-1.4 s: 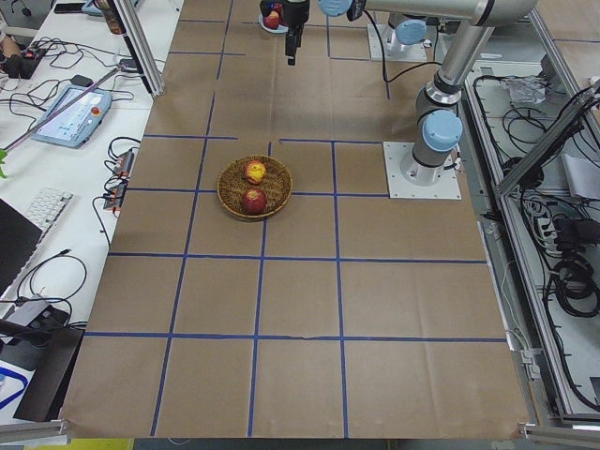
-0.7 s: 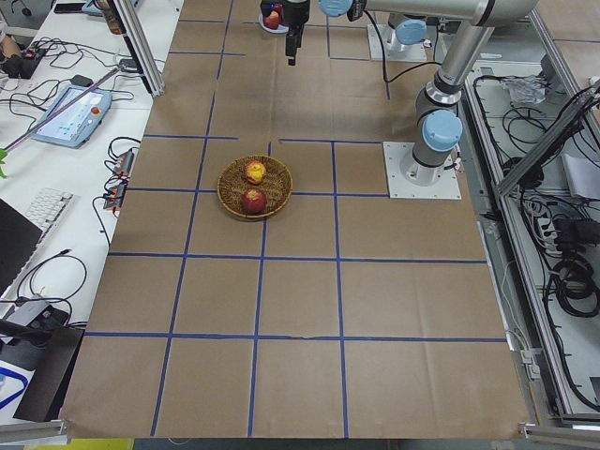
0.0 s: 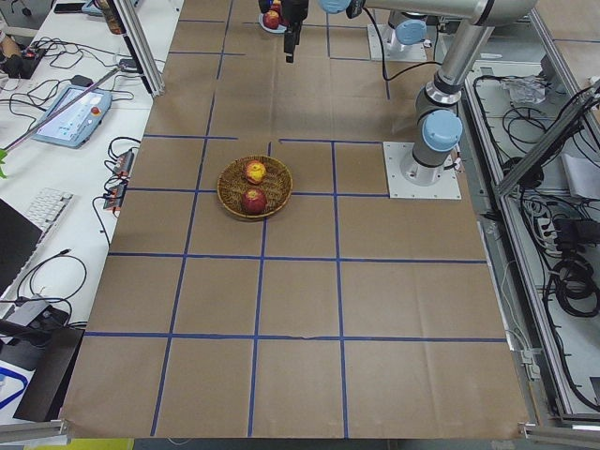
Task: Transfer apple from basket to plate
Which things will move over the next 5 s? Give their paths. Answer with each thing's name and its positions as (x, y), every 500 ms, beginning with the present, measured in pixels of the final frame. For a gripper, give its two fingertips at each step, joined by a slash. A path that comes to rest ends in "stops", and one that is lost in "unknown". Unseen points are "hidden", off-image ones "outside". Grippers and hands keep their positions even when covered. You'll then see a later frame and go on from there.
yellow-red apple: (255, 172) (255, 172) (255, 172) (255, 172) (255, 172) (255, 156) (256, 136) (256, 115) (266, 98) (274, 85) (274, 88)
right gripper: (290, 62)/(291, 52) (278, 93)/(280, 83) (266, 123)/(270, 114) (254, 154)/(260, 145) (248, 173)/(259, 163) (248, 162)/(259, 152) (249, 142)/(259, 132) (251, 123)/(259, 112) (262, 105)/(268, 95) (271, 92)/(276, 82) (271, 94)/(276, 84)

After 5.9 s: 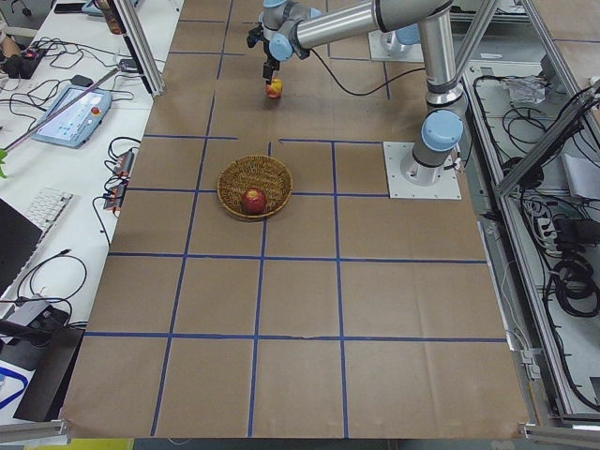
yellow-red apple: (274, 88) (274, 88) (274, 88) (274, 88) (274, 88) (274, 88) (274, 88) (274, 88) (272, 85) (270, 70) (270, 21)
right gripper: (267, 82)/(272, 72) (283, 75)/(287, 65) (300, 68)/(301, 58) (309, 65)/(310, 55) stops
left gripper: outside outside outside outside (270, 52)/(271, 44) (270, 72)/(271, 63) (270, 90)/(272, 81) (273, 93)/(274, 83) (271, 90)/(272, 80) (269, 75)/(271, 65) (268, 26)/(270, 17)

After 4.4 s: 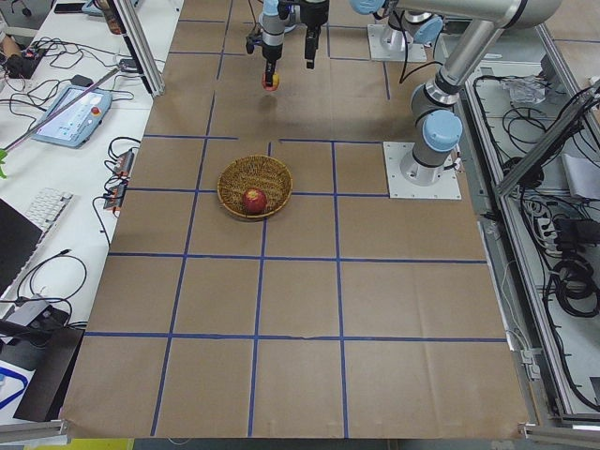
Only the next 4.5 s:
yellow-red apple: (270, 82) (270, 28) hidden hidden hidden hidden hidden hidden hidden hidden
left gripper: (269, 86)/(271, 77) (268, 33)/(270, 24) outside outside outside outside outside outside outside outside

